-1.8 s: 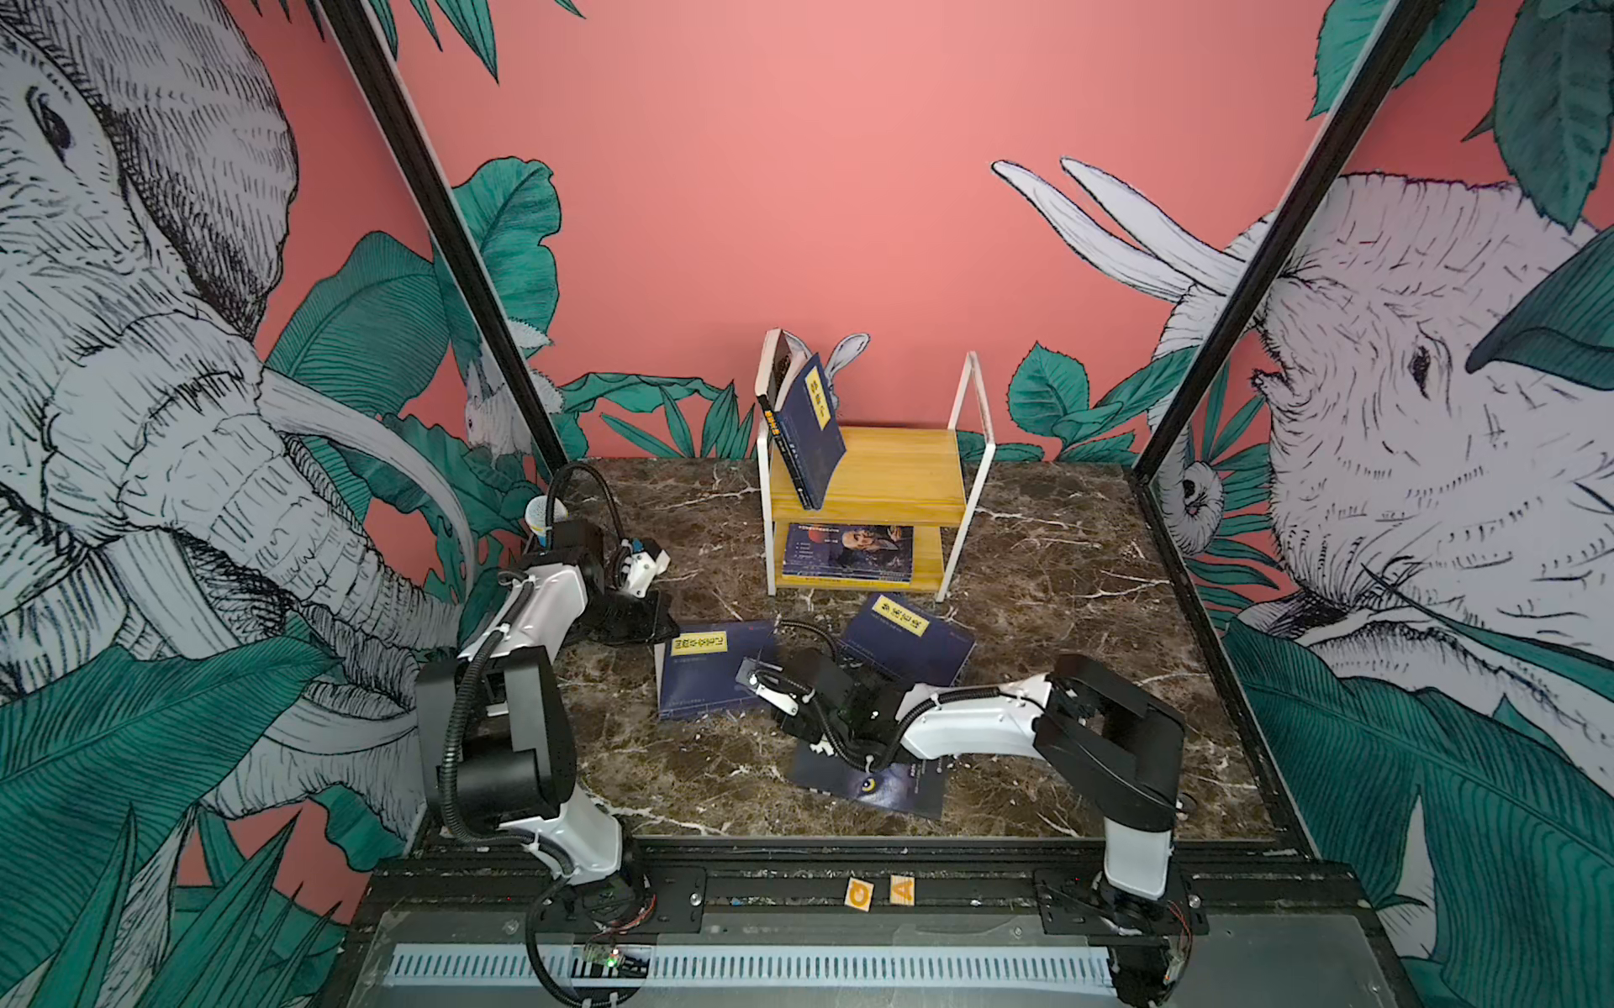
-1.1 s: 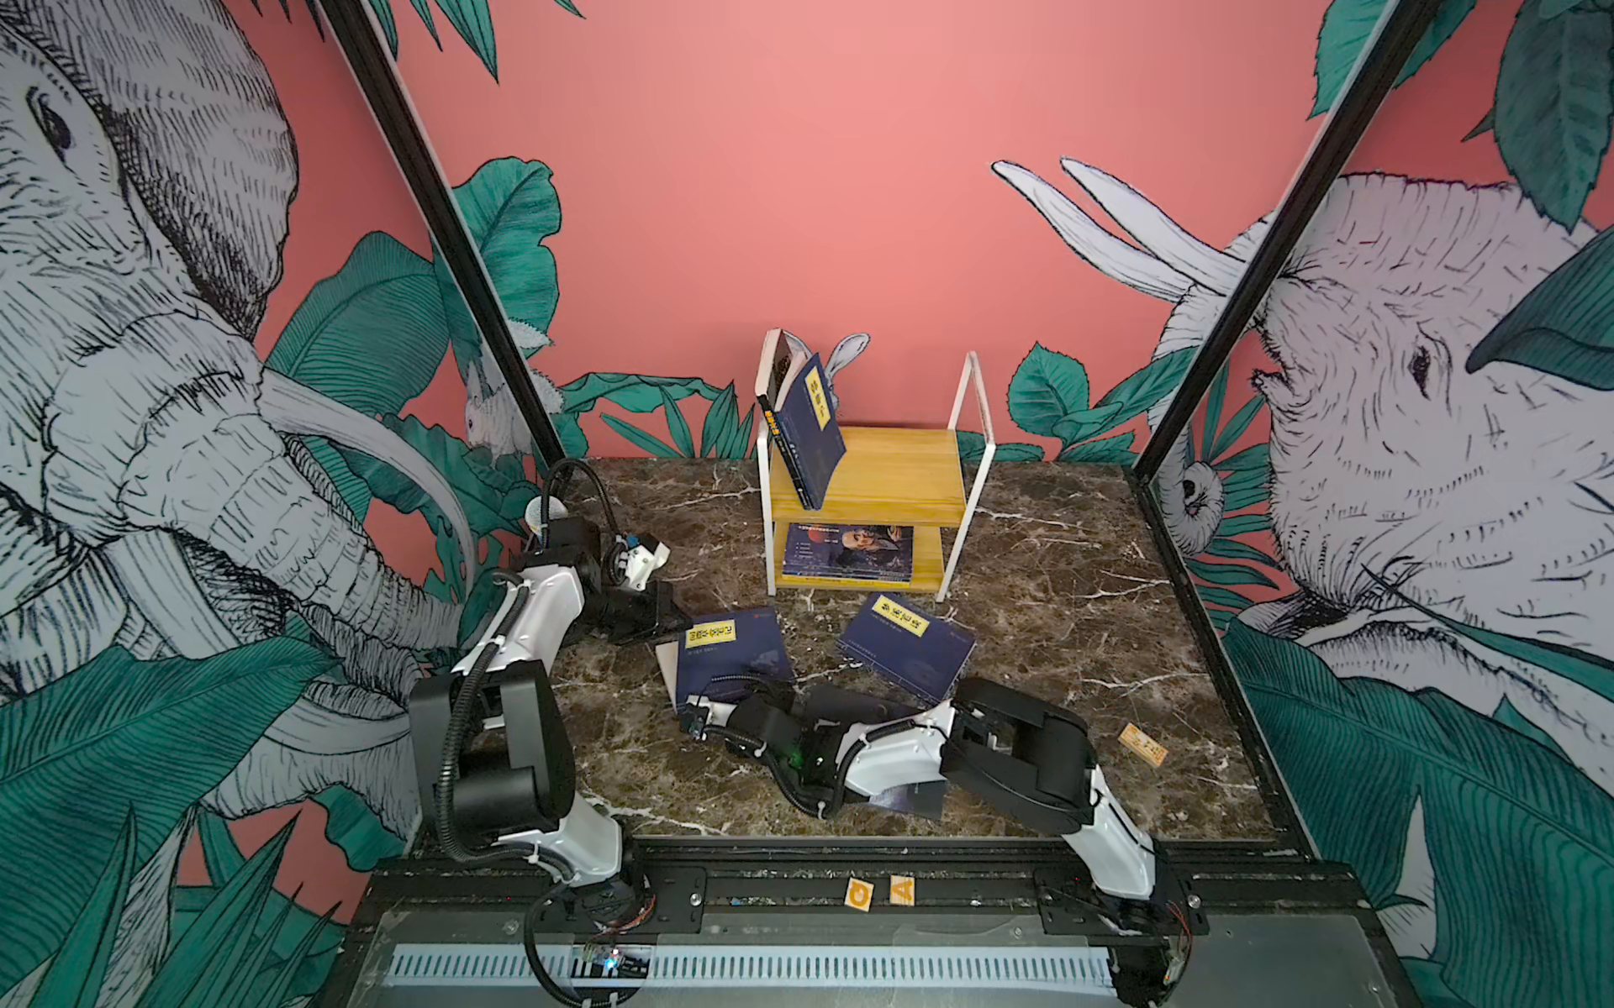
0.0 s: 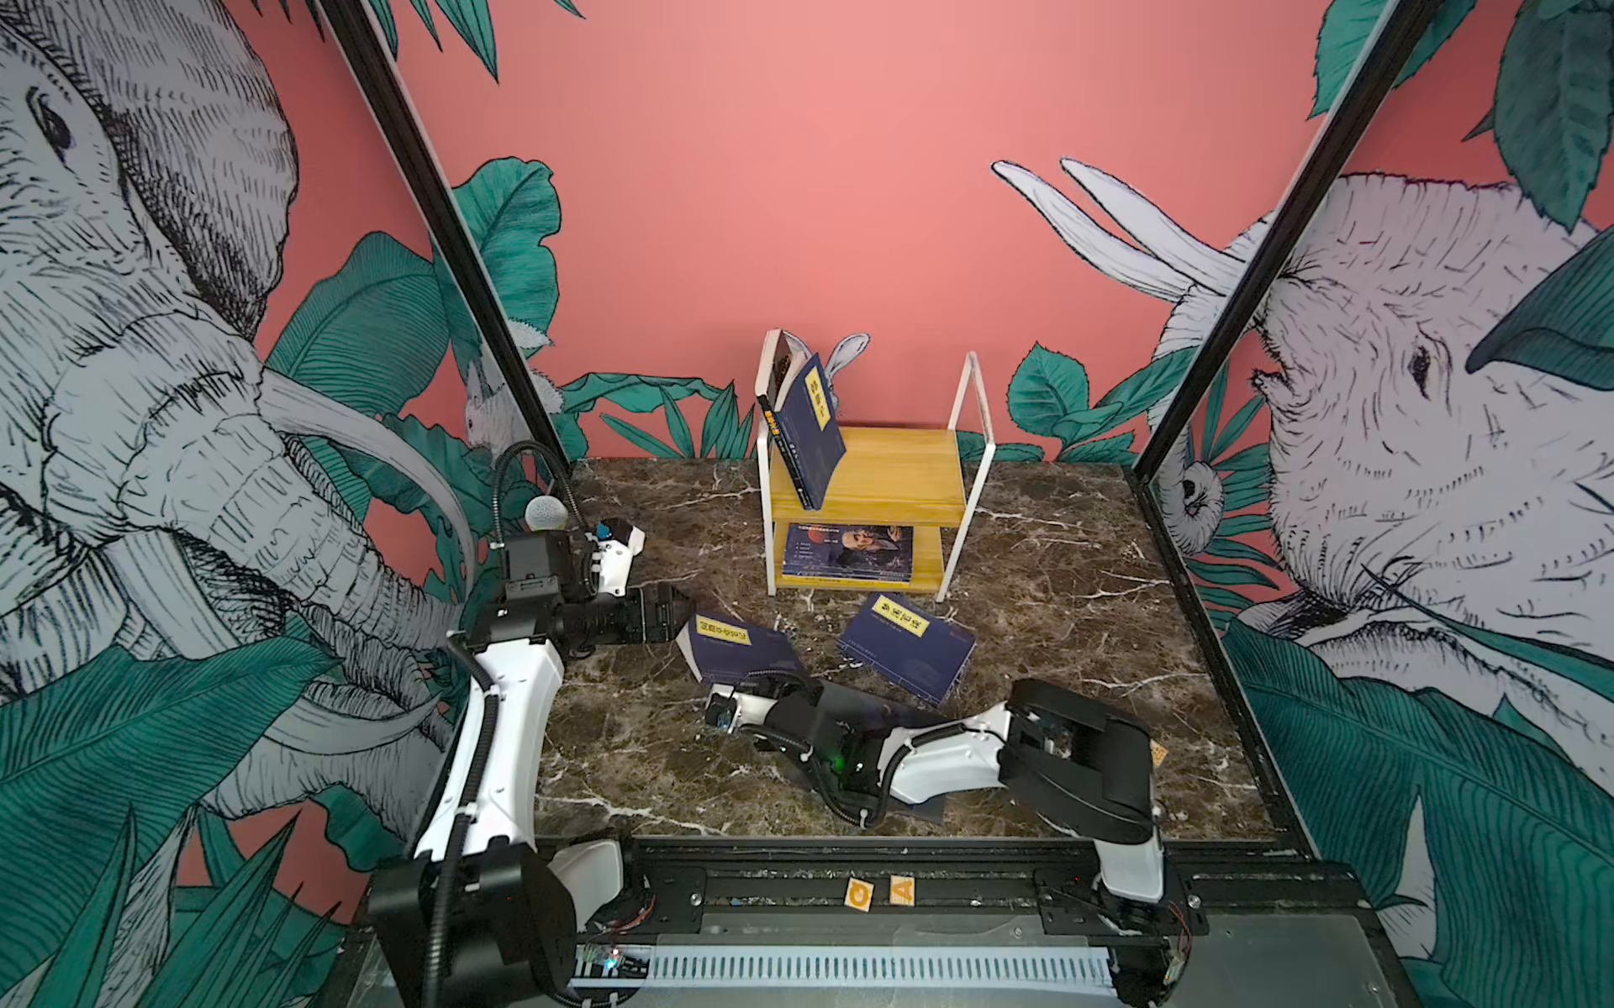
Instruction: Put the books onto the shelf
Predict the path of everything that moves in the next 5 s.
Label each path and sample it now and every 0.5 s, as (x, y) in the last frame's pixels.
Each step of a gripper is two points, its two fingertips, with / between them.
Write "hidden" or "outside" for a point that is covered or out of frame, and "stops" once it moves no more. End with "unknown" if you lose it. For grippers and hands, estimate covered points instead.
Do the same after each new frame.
navy book with yellow label: (736, 645) (773, 592) (810, 540) (874, 449) (868, 424) (848, 423) (829, 423) (814, 423) stops
robot's left gripper: (645, 608)/(694, 605) (629, 593)/(686, 595) (647, 611)/(701, 619) (667, 609)/(716, 628) (678, 606)/(725, 632) stops
robot's right gripper: (757, 676)/(758, 674) (798, 634)/(800, 631) (845, 581)/(848, 580) (890, 485)/(893, 484) (869, 447)/(872, 447) (850, 445)/(853, 445) (826, 448)/(829, 448) (816, 459)/(819, 459) stops

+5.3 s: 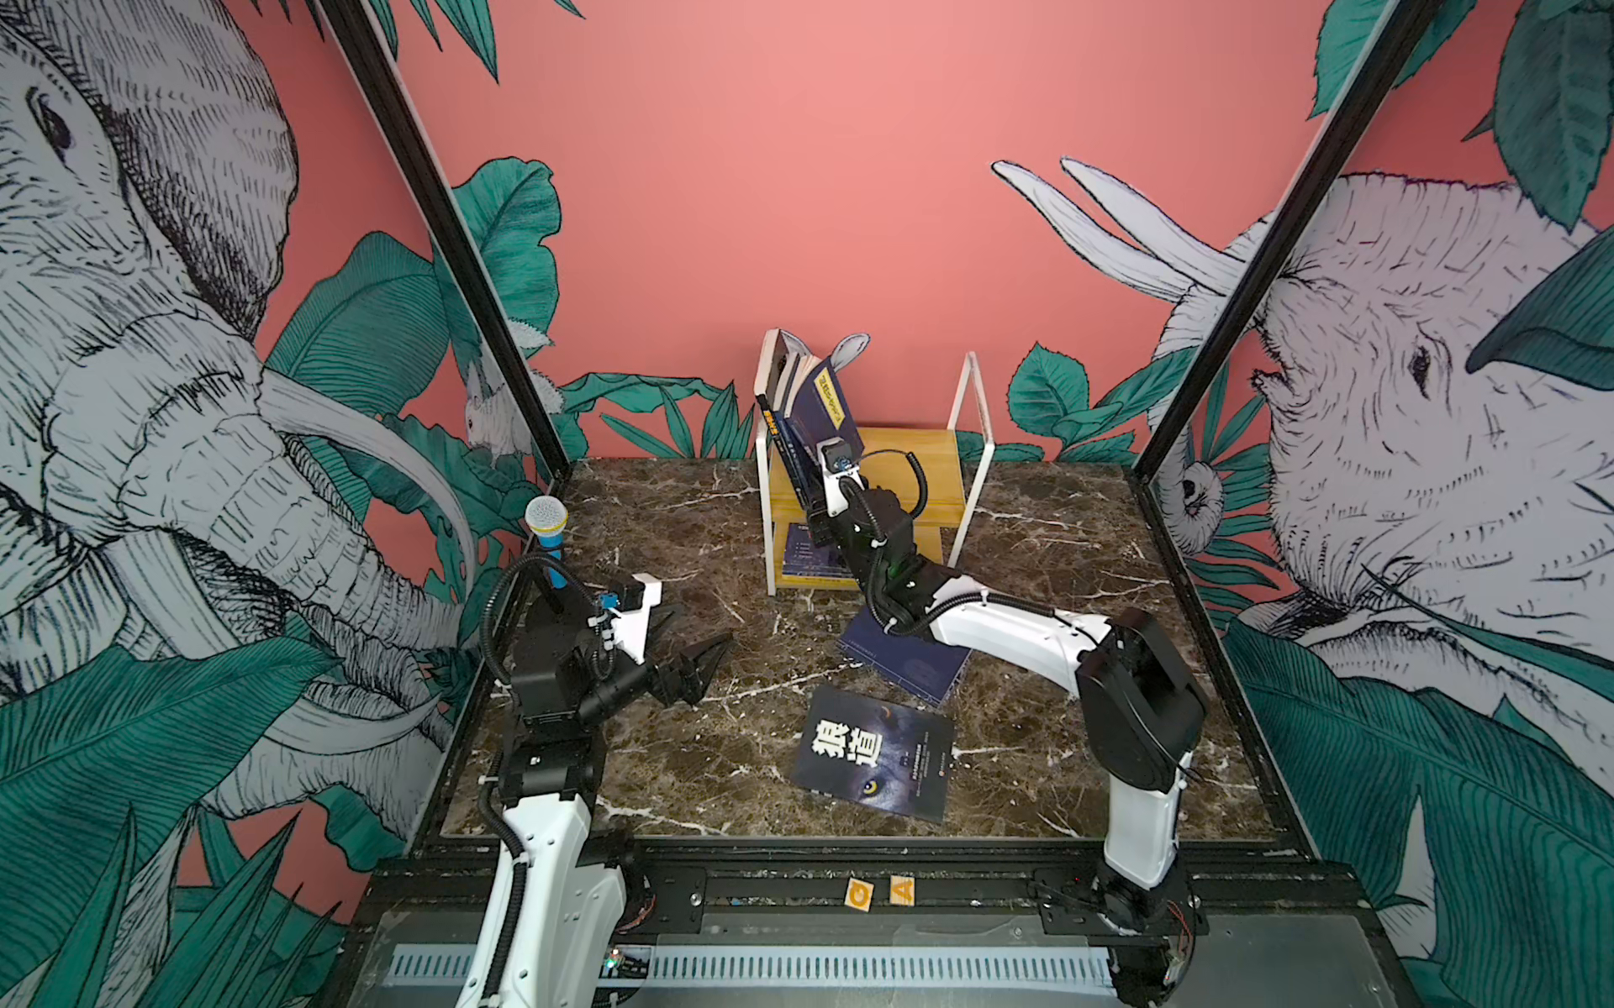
robot's right gripper: (807, 478)/(829, 471) (830, 510)/(845, 504) (883, 446)/(883, 446) (872, 454)/(872, 454) (837, 459)/(837, 459) (847, 455)/(847, 455) (845, 449)/(845, 449) (860, 459)/(861, 459) (833, 479)/(856, 468) (807, 493)/(830, 478) (808, 493)/(825, 481)

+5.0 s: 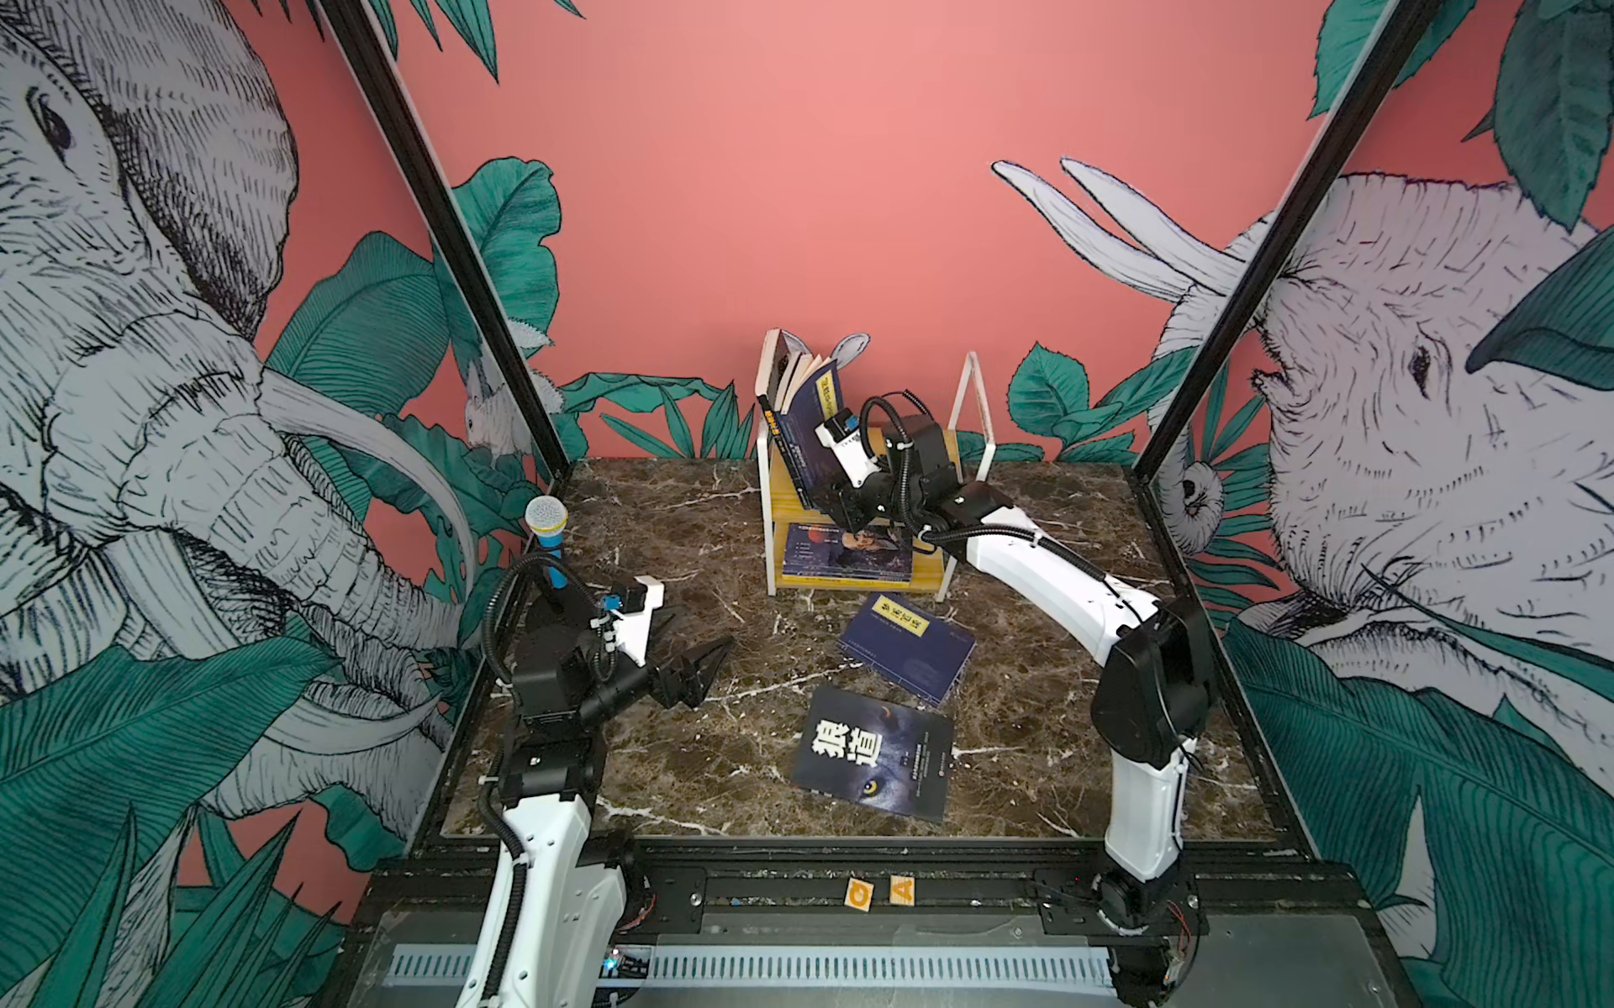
navy book with yellow label: (905, 645) (905, 645) (905, 645) (905, 645) (905, 645) (904, 645) (902, 645) (904, 647) (933, 655) (963, 664) (970, 665)
robot's left gripper: (685, 610)/(730, 639) (685, 610)/(730, 639) (691, 615)/(735, 638) (750, 643)/(785, 651) (761, 649)/(799, 660) (761, 649)/(798, 660) (761, 649)/(798, 660) (761, 648)/(798, 659) (786, 637)/(823, 650) (847, 654)/(885, 662) (891, 657)/(931, 658)
robot's right gripper: (808, 493)/(825, 481) (805, 489)/(823, 476) (875, 528)/(900, 514) (953, 619)/(978, 620) (984, 655)/(1003, 666) (962, 625)/(982, 638) (958, 628)/(976, 638) (964, 629)/(964, 629) (978, 614)/(978, 614) (1029, 638)/(1035, 639) (1029, 667)/(1053, 677)

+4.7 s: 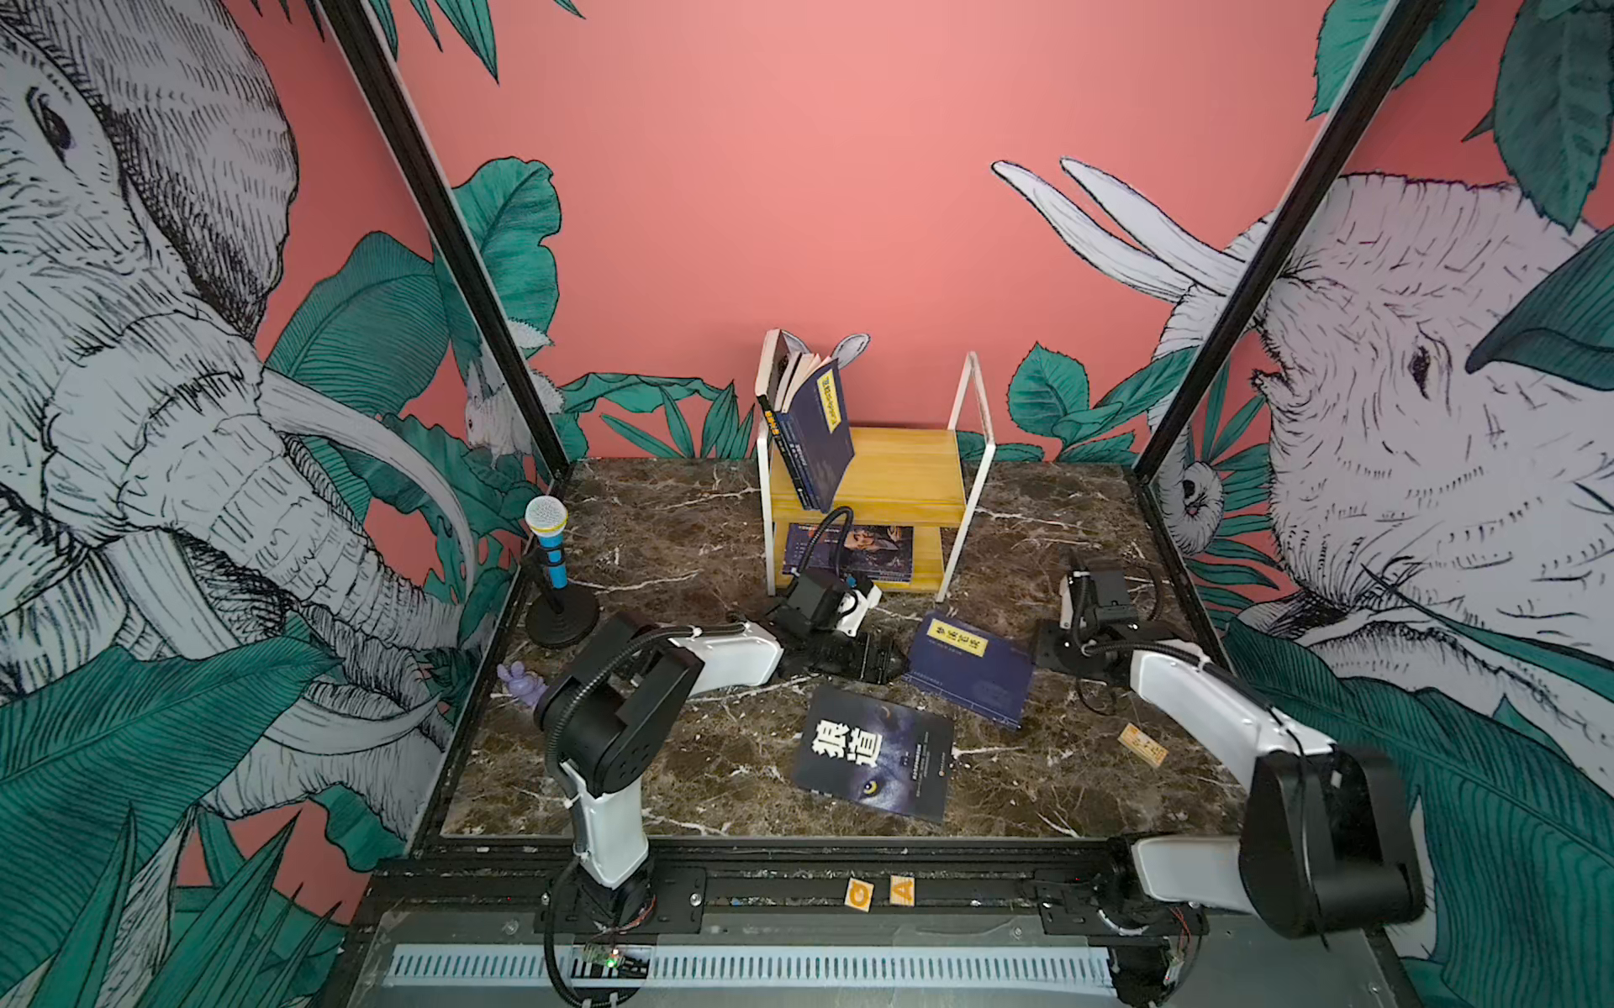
navy book with yellow label: (968, 665) (971, 665) (978, 668) (993, 663) (1008, 657) (981, 635) (971, 625) (968, 625) (957, 624) (948, 620) (931, 588)
robot's left gripper: (869, 660)/(909, 666) (903, 651)/(940, 650) (927, 657)/(949, 653) (946, 656)/(946, 655) (955, 645)/(956, 645) (925, 605)/(925, 605) (925, 608)/(926, 607) (925, 608)/(926, 608) (921, 611)/(923, 610) (891, 604)/(923, 612) (794, 568)/(831, 602)
robot's right gripper: (1031, 644)/(1063, 653) (1024, 678)/(1044, 688) (1020, 685)/(1039, 694) (1028, 690)/(1047, 699) (1040, 671)/(1068, 677) (1066, 665)/(1103, 667) (960, 684)/(988, 661) (935, 681)/(957, 654) (947, 657)/(948, 656) (960, 666)/(962, 664) (971, 618)/(974, 616)

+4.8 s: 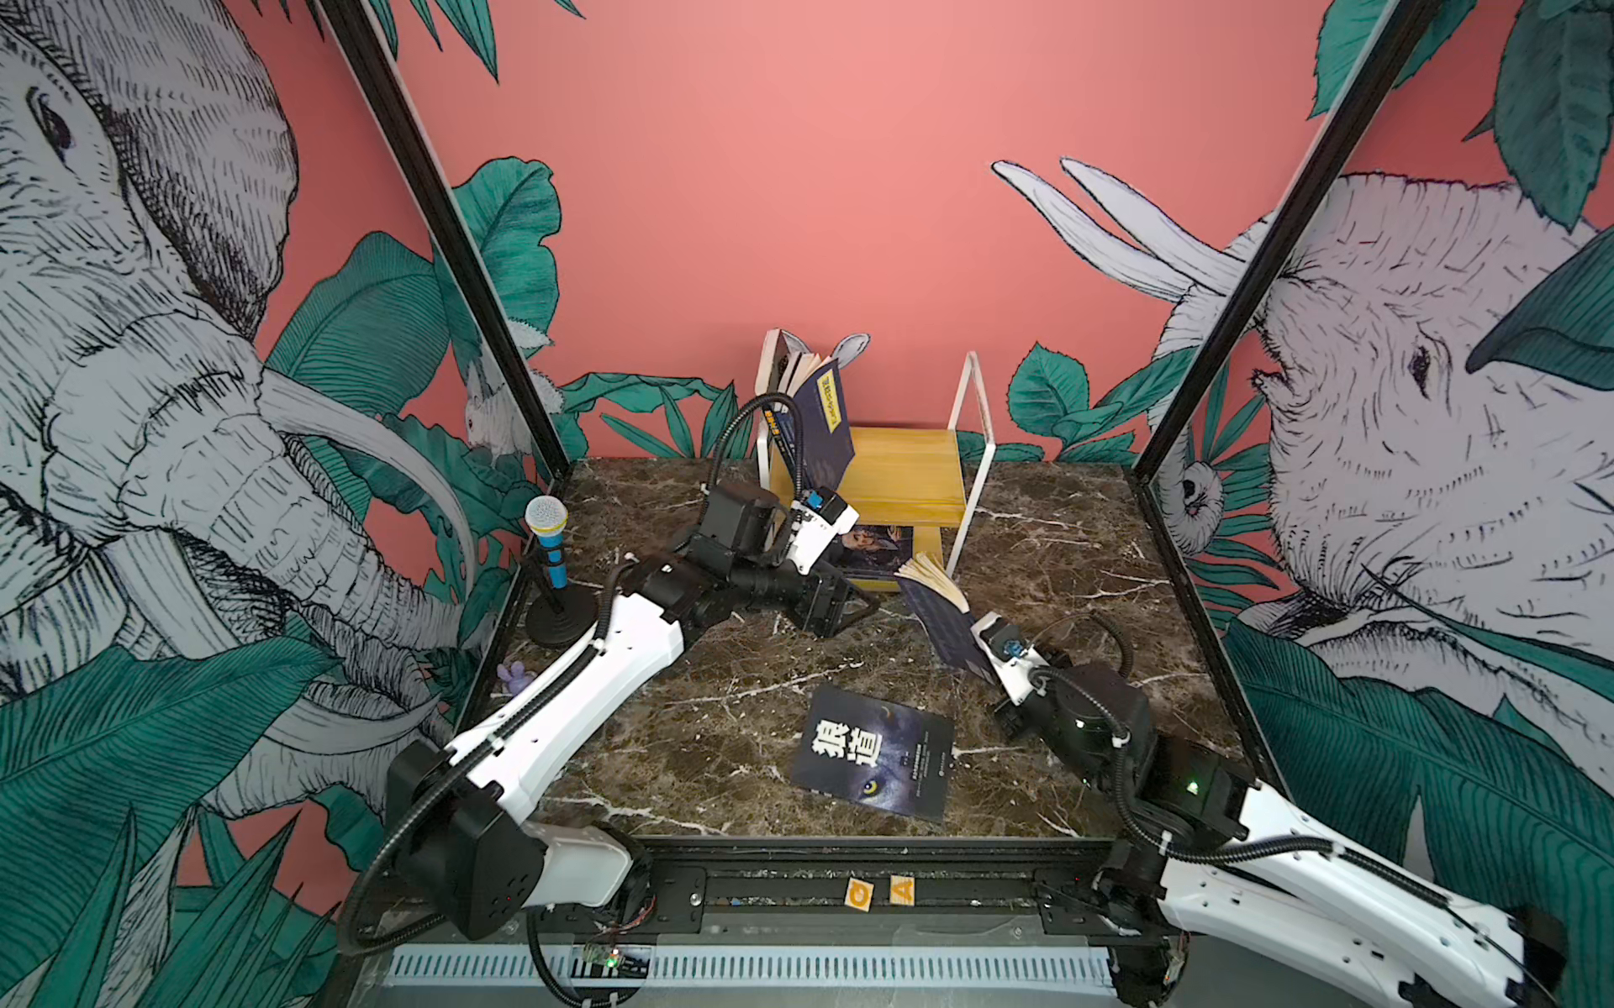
navy book with yellow label: (943, 617) (913, 543) (893, 473) (881, 420) (854, 416) (847, 417) (838, 424) stops
robot's left gripper: (843, 578)/(875, 605) (728, 576)/(774, 605) (672, 600)/(724, 616) (678, 599)/(728, 615) (690, 601)/(738, 620) stops
robot's right gripper: (976, 643)/(978, 641) (945, 570)/(948, 569) (913, 500)/(916, 499) (898, 446)/(901, 445) (853, 439)/(856, 438) (855, 435)/(858, 434) (843, 439)/(846, 439) (839, 444)/(842, 444) (836, 447)/(839, 447) (828, 453)/(837, 452) (813, 493)/(837, 488)

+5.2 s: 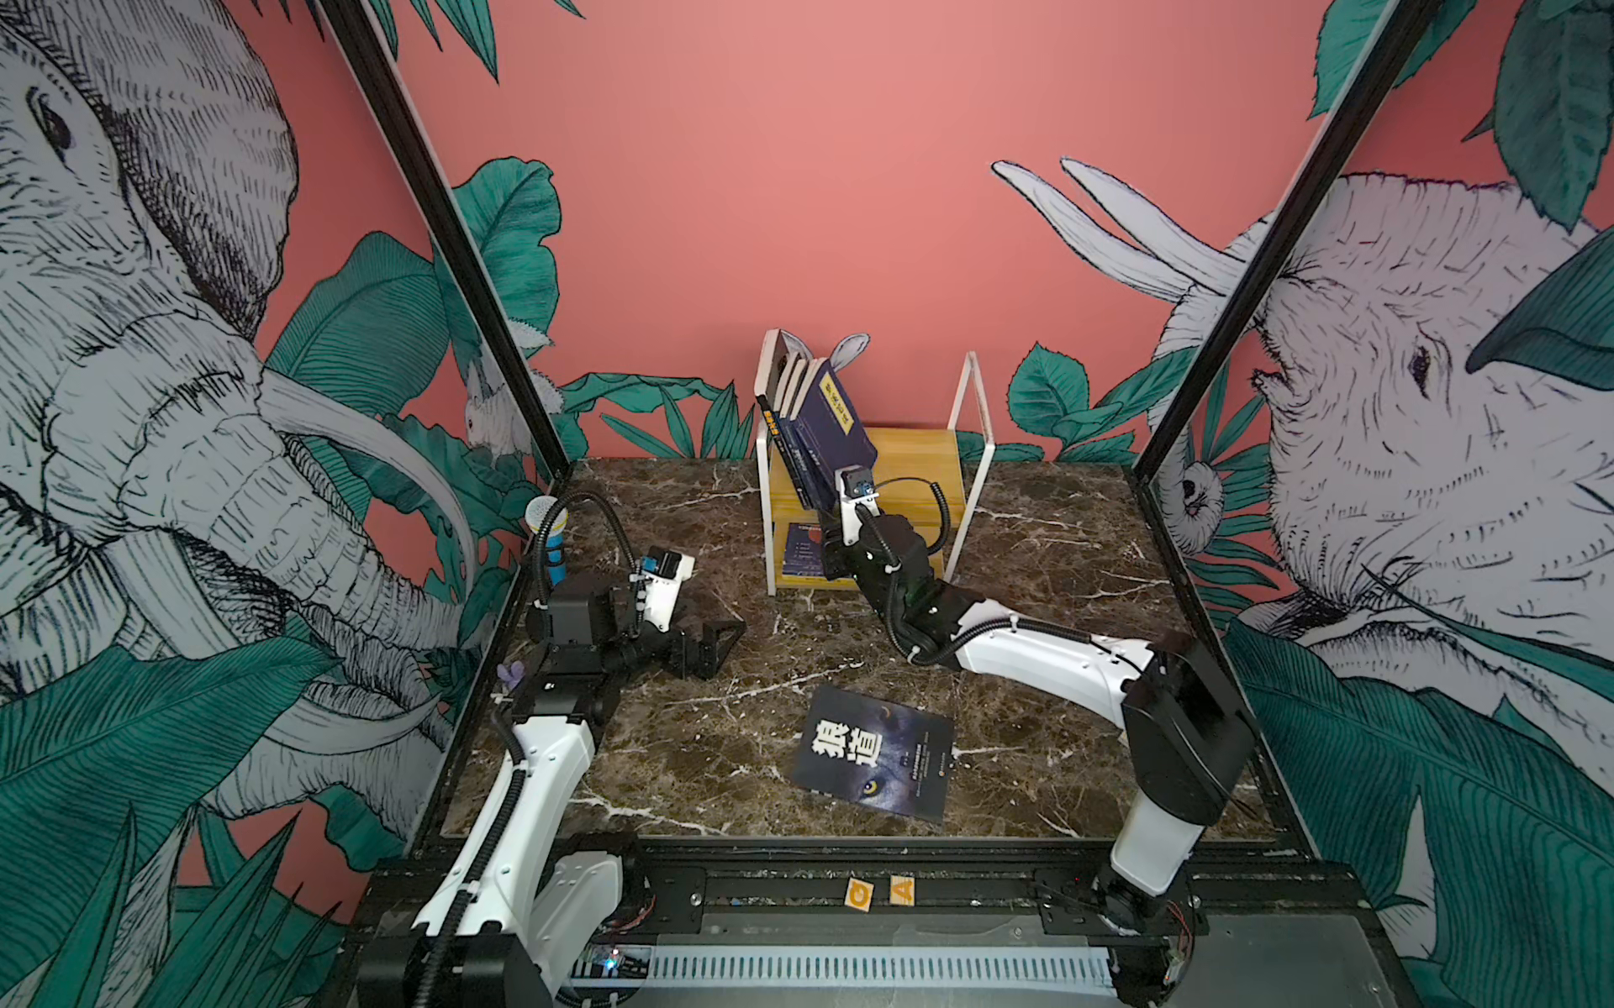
robot's right gripper: (818, 511)/(844, 505) (868, 487)/(882, 484) (887, 479)/(887, 479) (850, 468)/(852, 468) (832, 466)/(834, 465) (837, 470)/(845, 467) (837, 510)/(865, 488) (814, 525)/(841, 490) (814, 509)/(838, 480) stops

